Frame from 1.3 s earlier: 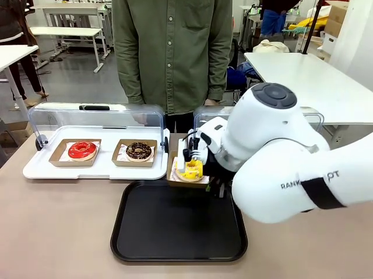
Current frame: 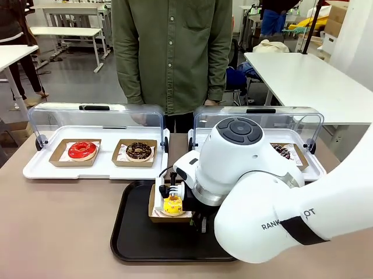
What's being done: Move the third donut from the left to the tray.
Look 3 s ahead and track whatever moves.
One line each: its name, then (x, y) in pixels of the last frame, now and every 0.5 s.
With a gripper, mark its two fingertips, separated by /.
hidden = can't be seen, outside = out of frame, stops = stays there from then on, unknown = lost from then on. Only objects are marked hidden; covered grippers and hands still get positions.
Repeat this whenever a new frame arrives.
robot's right gripper: (193, 223)/(193, 224) (194, 226)/(194, 226) (195, 220)/(196, 234) (194, 208)/(193, 227) (200, 193)/(200, 226) stops

